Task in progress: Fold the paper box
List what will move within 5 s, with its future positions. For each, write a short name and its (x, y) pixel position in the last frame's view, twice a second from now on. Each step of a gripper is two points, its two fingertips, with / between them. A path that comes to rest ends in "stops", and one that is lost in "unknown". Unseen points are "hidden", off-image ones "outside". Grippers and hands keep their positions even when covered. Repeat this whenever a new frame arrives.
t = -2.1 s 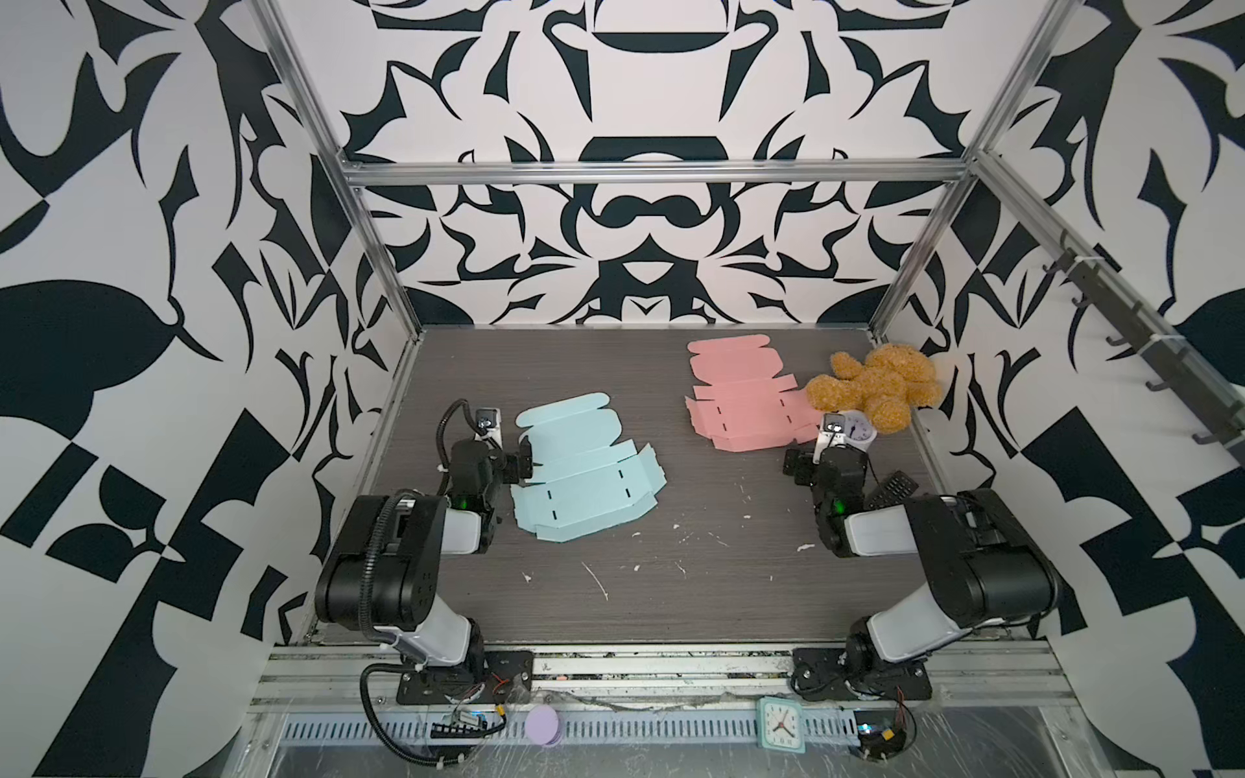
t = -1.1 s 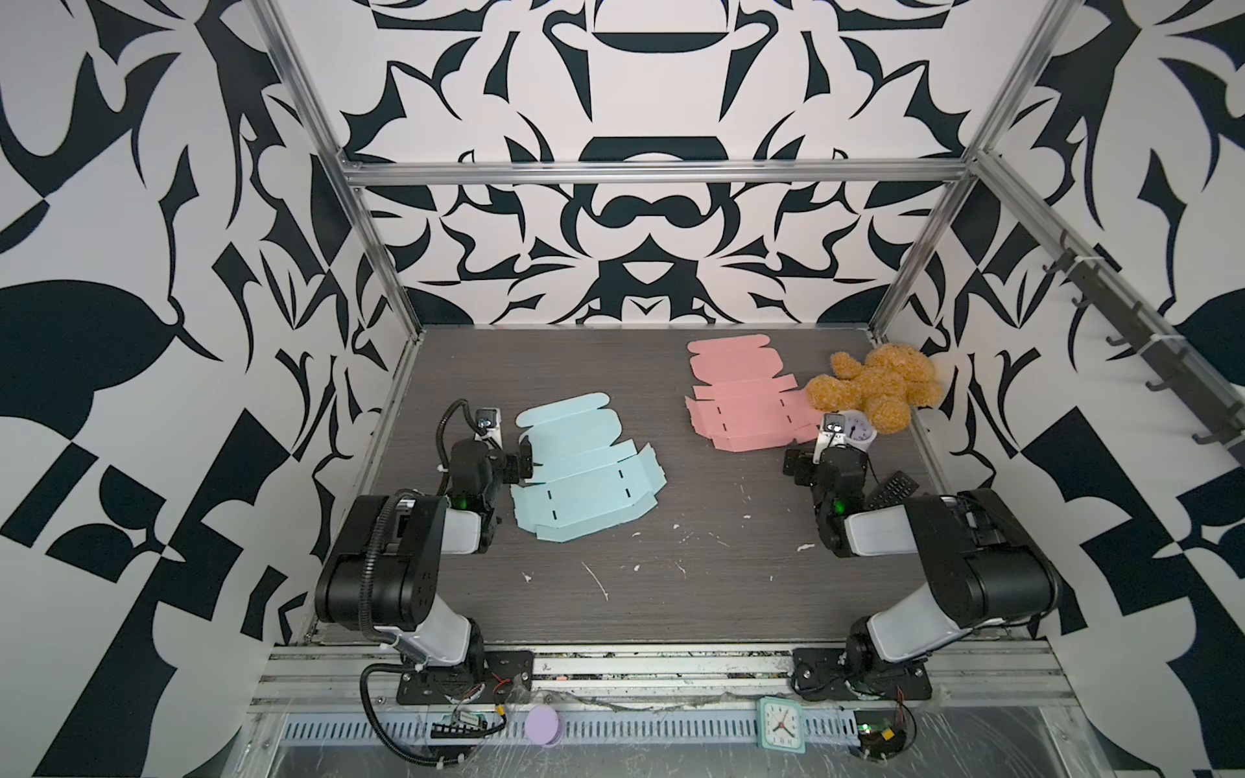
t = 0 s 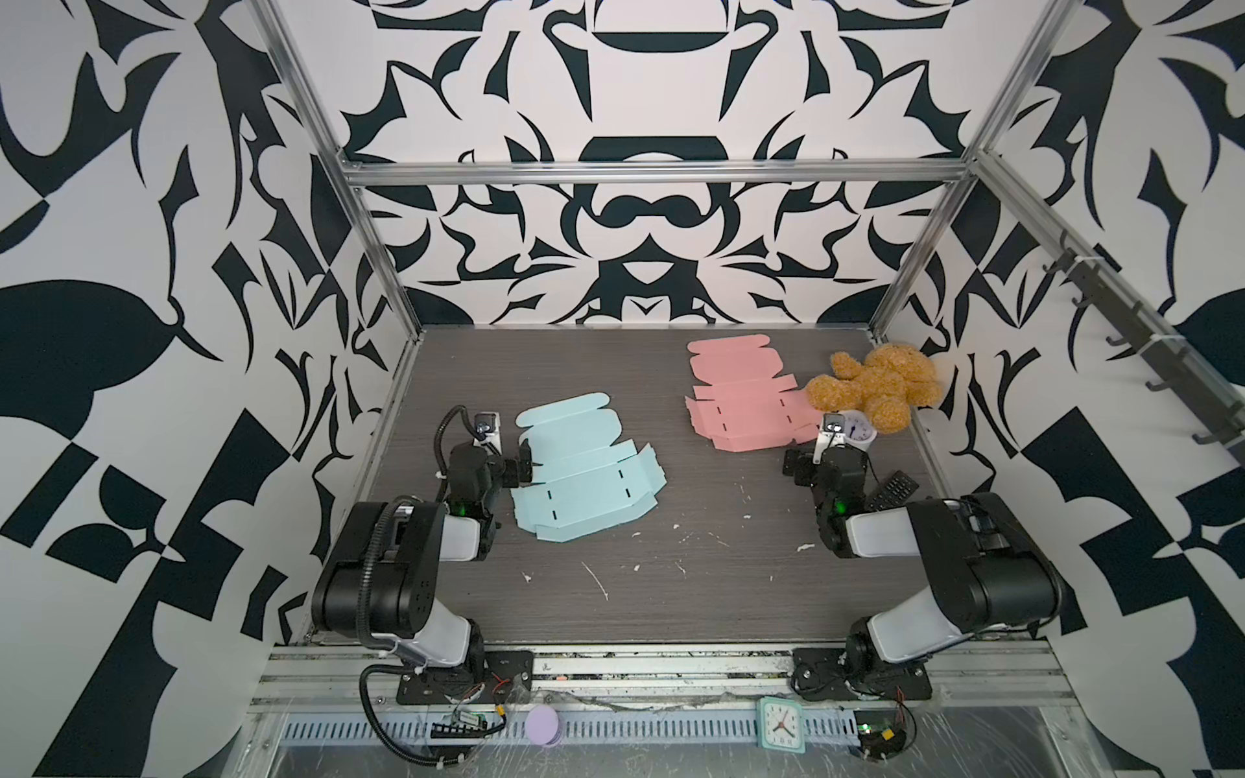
robot's left gripper: (476, 440)/(524, 441) (475, 421)/(525, 422) (522, 446)/(563, 436) (559, 475)/(596, 465) (560, 487)/(597, 475) (562, 487)/(599, 475) (563, 486)/(599, 473) (563, 486)/(599, 473) (561, 489)/(597, 476) (553, 496)/(592, 484) (549, 503)/(589, 491)
robot's right gripper: (795, 442)/(845, 446) (810, 428)/(863, 438) (778, 444)/(828, 459) (697, 493)/(743, 492) (654, 486)/(693, 482) (642, 482)/(665, 479) (645, 481)/(657, 478) (648, 478)/(654, 477) (648, 470)/(650, 469) (637, 462)/(644, 456) (646, 442)/(674, 428)

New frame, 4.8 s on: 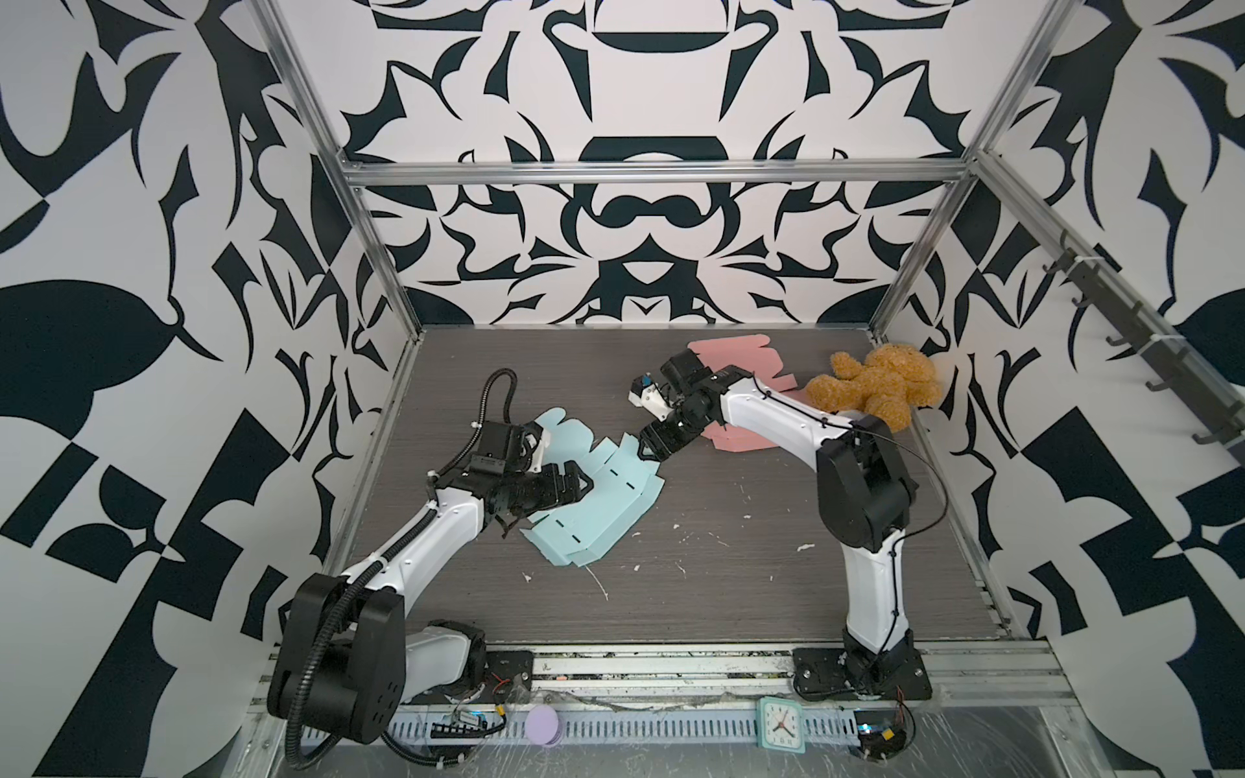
robot's left gripper: (552, 496)/(591, 485) (544, 510)/(585, 498) (531, 516)/(573, 501) (533, 528)/(574, 511) (540, 539)/(580, 521) (555, 544)/(594, 527) (562, 539)/(601, 523) (568, 523)/(605, 508) (567, 517)/(605, 504) stops
robot's right gripper: (639, 457)/(659, 442) (665, 463)/(698, 453) (658, 511)/(693, 506) (643, 514)/(676, 516) (635, 514)/(665, 519) (635, 503)/(657, 508) (643, 493)/(651, 494) (649, 489)/(651, 489) (654, 484)/(655, 484) (651, 465)/(651, 464) (653, 452)/(670, 446)

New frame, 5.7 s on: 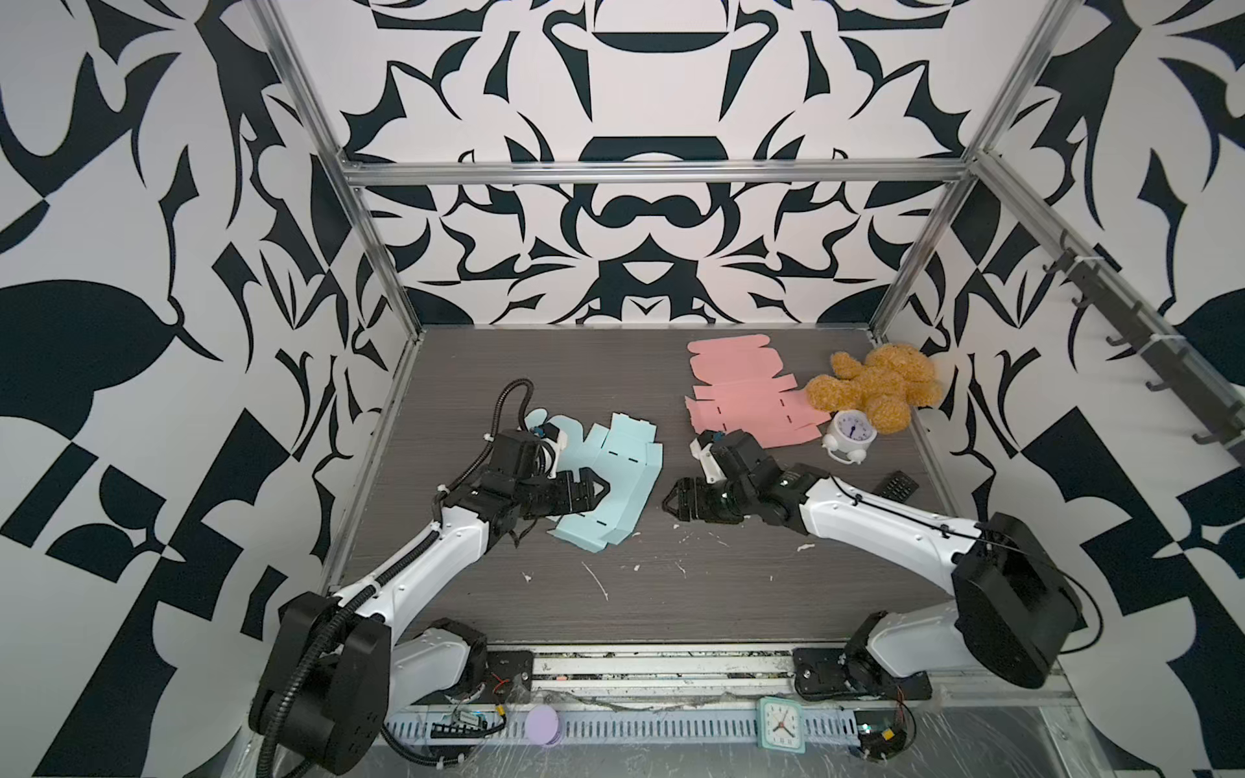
light blue paper box blank: (582, 480) (582, 480) (582, 480) (580, 482) (594, 499) (617, 506) (617, 506) (618, 506) (620, 506) (627, 513) (632, 525)
robot's left gripper: (570, 494)/(608, 488) (572, 495)/(607, 491) (572, 491)/(607, 487) (573, 491)/(607, 487) (572, 493)/(605, 489) (573, 503)/(605, 498) (573, 506)/(605, 501) (574, 506)/(606, 501) (574, 506)/(606, 500) (586, 504)/(598, 502) (619, 463)/(620, 463)
robot's right gripper: (664, 504)/(696, 507) (649, 496)/(675, 505) (631, 487)/(649, 496) (633, 493)/(637, 495) (652, 496)/(654, 497) (678, 500)/(689, 502) (682, 510)/(691, 513) (679, 507)/(687, 510) (682, 510)/(684, 510) (693, 499)/(694, 499) (701, 504)/(702, 504)

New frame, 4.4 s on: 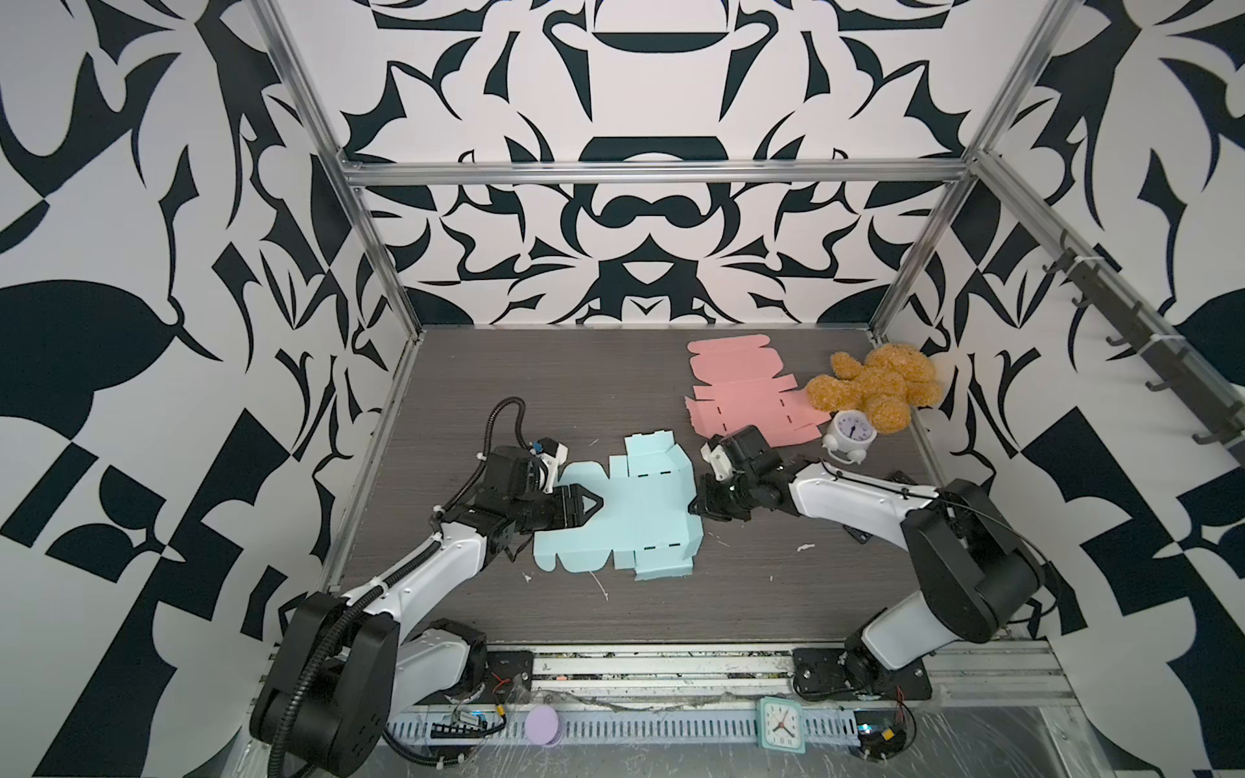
light blue paper box blank: (624, 510) (632, 523) (630, 529) stops
robot's left gripper: (579, 505)/(601, 502) (609, 473)/(610, 473) (639, 450)/(639, 450) (653, 442)/(654, 442) (662, 449)/(663, 449) (664, 460)/(665, 460) (622, 468)/(623, 468) (588, 475)/(588, 475) (592, 480)/(593, 480) (594, 484)/(594, 483) (603, 484)/(604, 484)

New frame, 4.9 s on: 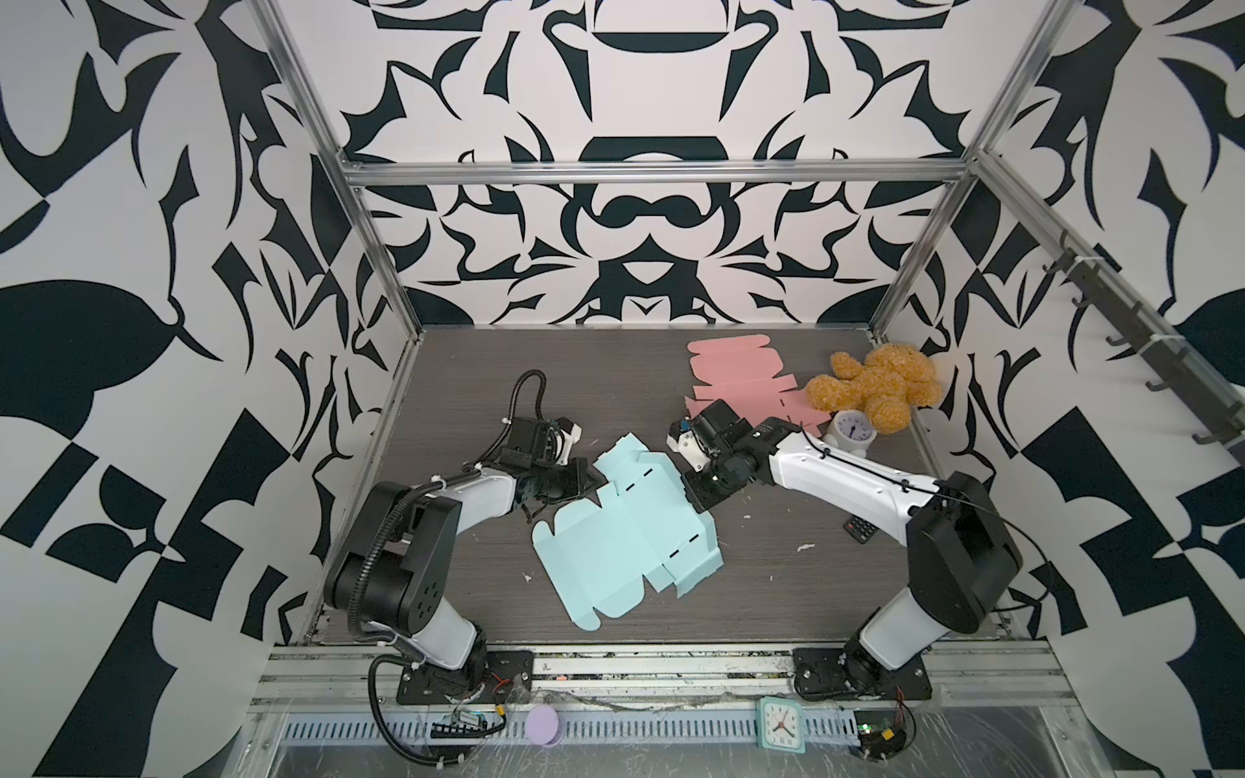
light blue paper box blank: (628, 535) (630, 538) (639, 542) (650, 533) (653, 534) (654, 537) (657, 541) (663, 543) stops
robot's left gripper: (600, 484)/(601, 484) (617, 496)/(618, 496) (618, 492)/(619, 492) (604, 439)/(605, 439) (594, 441)/(598, 440) (598, 468)/(604, 466) (602, 482)/(608, 480) (596, 512)/(607, 510) (595, 524)/(614, 526) (602, 515)/(622, 521) (608, 515)/(626, 523)
robot's right gripper: (688, 498)/(689, 498) (686, 497)/(687, 496) (692, 496)/(692, 496) (693, 477)/(693, 476) (685, 474)/(685, 473) (673, 476)/(674, 475) (667, 481)/(667, 479) (663, 484)/(663, 483) (662, 486)/(662, 485) (661, 491)/(661, 490) (660, 496)/(660, 495)

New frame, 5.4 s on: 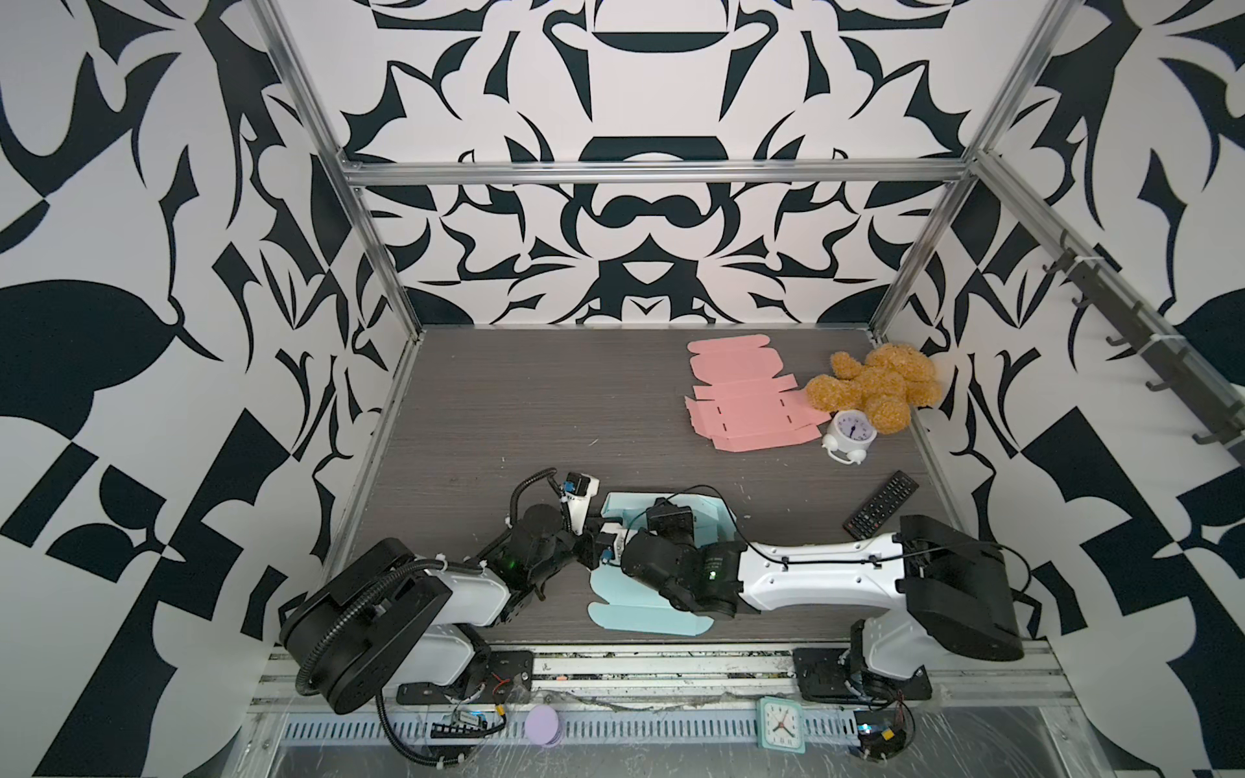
light blue paper box blank: (659, 558) (648, 568) (645, 570) (644, 571) stops
robot's right gripper: (660, 502)/(660, 501) (658, 523)/(660, 504) (638, 491)/(662, 463) (631, 499)/(655, 484) (631, 504)/(650, 495) (627, 515)/(643, 512) (631, 520)/(645, 519) stops

